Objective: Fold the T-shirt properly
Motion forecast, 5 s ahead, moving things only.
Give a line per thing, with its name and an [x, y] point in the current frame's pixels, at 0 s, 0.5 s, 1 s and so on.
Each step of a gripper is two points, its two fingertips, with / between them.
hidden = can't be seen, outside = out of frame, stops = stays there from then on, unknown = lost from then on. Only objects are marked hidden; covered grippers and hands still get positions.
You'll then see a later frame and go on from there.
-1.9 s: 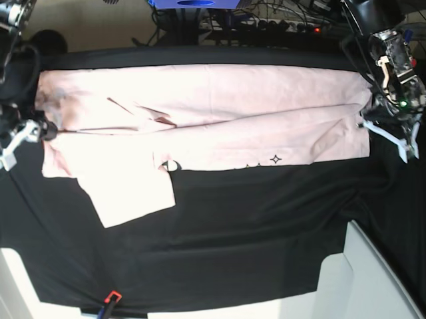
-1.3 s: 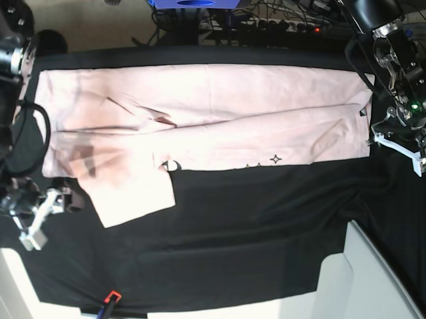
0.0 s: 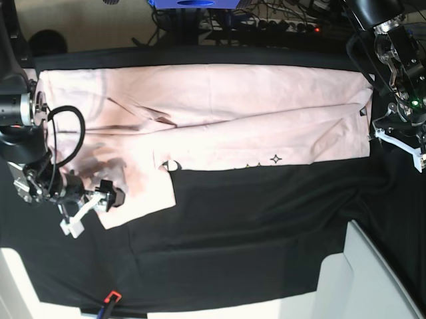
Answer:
robot's left gripper: [408, 135]/[387, 143] [408, 135]/[387, 143] [408, 135]/[387, 143] [403, 132]/[381, 140] [403, 132]/[381, 140] [403, 132]/[381, 140] [403, 132]/[381, 140] [396, 135]/[374, 142] [388, 133]/[383, 135] [396, 127]/[396, 127] [394, 124]/[394, 124]
robot's right gripper: [122, 196]/[99, 191] [115, 192]/[115, 192] [118, 203]/[118, 203] [98, 159]/[97, 159] [98, 122]/[98, 122] [99, 107]/[98, 107] [100, 95]/[82, 94] [74, 111]/[55, 108] [142, 132]/[141, 132] [155, 121]/[154, 121] [156, 135]/[155, 135]

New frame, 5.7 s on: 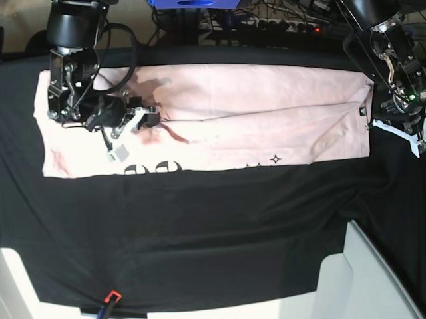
robot's left gripper: [393, 123]/[392, 123] [395, 116]/[374, 129] [401, 109]/[386, 120] [354, 140]/[354, 140] [338, 125]/[337, 125] [335, 96]/[335, 96] [358, 100]/[358, 100] [399, 95]/[383, 108] [392, 95]/[369, 115] [387, 107]/[364, 126] [377, 116]/[363, 126]
robot's right gripper: [156, 119]/[155, 119] [133, 134]/[132, 135] [168, 121]/[168, 122] [174, 116]/[173, 117] [171, 113]/[171, 113] [172, 110]/[171, 110] stops

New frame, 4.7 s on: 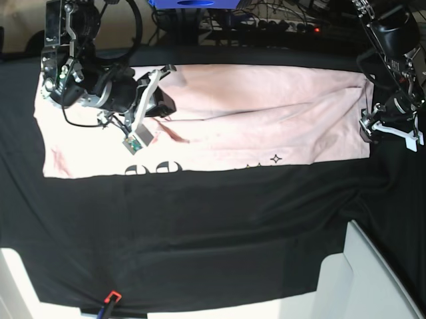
robot's left gripper: [382, 115]/[358, 132] [373, 116]/[360, 126] [364, 118]/[343, 130] [367, 104]/[353, 113] [376, 100]/[351, 114] [384, 102]/[360, 115] [377, 104]/[350, 117] [372, 111]/[356, 119] [359, 116]/[357, 117] [366, 126]/[365, 126] [335, 118]/[333, 118]

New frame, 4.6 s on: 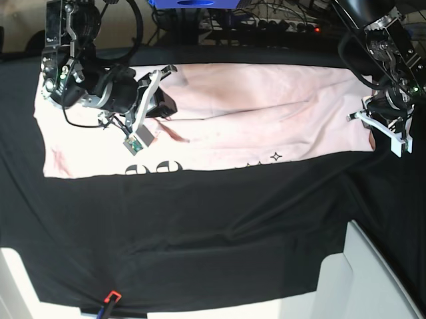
pale pink T-shirt: [199, 117] [189, 118] [176, 118] [163, 118] [160, 118] stops
robot's left gripper: [364, 121]/[362, 121] [323, 119]/[321, 119] [268, 132]/[266, 131] [217, 132]/[215, 131] [206, 127]/[204, 126] [195, 129]/[193, 128] [203, 148]/[171, 127] [279, 155]/[272, 153] [360, 144]/[360, 144] [402, 124]/[402, 124] [403, 119]/[403, 119]
robot's right gripper: [172, 108]/[171, 108] [172, 108]/[171, 108] [150, 120]/[149, 121] [128, 126]/[127, 126] [128, 126]/[127, 126] [128, 125]/[127, 126] [129, 125]/[129, 125] [188, 95]/[187, 95] [187, 86]/[164, 95] [193, 89]/[170, 96] [182, 76]/[159, 81]

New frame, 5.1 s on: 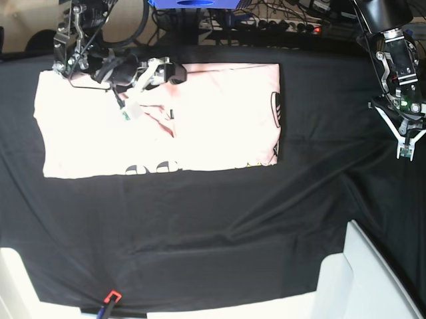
robot's left gripper: [403, 118]/[403, 118] [403, 118]/[403, 118] [403, 118]/[403, 118] [403, 118]/[403, 118] [402, 118]/[402, 118] [388, 106]/[366, 103] [382, 104]/[353, 98] [384, 103]/[357, 97] stops
robot's right gripper: [182, 77]/[159, 81] [185, 87]/[163, 91] [179, 87]/[177, 87] [174, 82]/[172, 82] [179, 79]/[162, 83] [165, 90]/[141, 98] [78, 139]/[51, 137] [50, 124]/[29, 115] [46, 127]/[27, 112] [67, 132]/[49, 118] [84, 128]/[71, 122]

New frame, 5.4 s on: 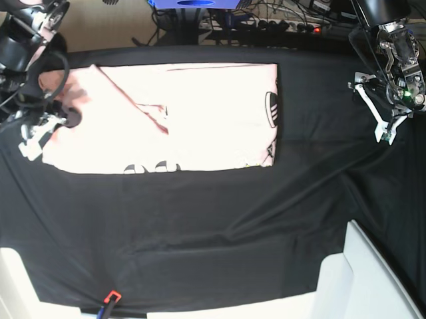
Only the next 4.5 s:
pale pink T-shirt: [158, 118] [113, 123] [107, 128] [123, 129] [137, 126] [148, 124] stops
robot's right gripper: [77, 119]/[75, 118] [25, 130]/[23, 129] [23, 158]/[20, 157] [63, 154]/[60, 153] [107, 136]/[104, 135] [131, 135]/[128, 134] [154, 136]/[150, 135] [194, 125]/[162, 122] [152, 170]/[122, 158] [134, 145]/[109, 127]

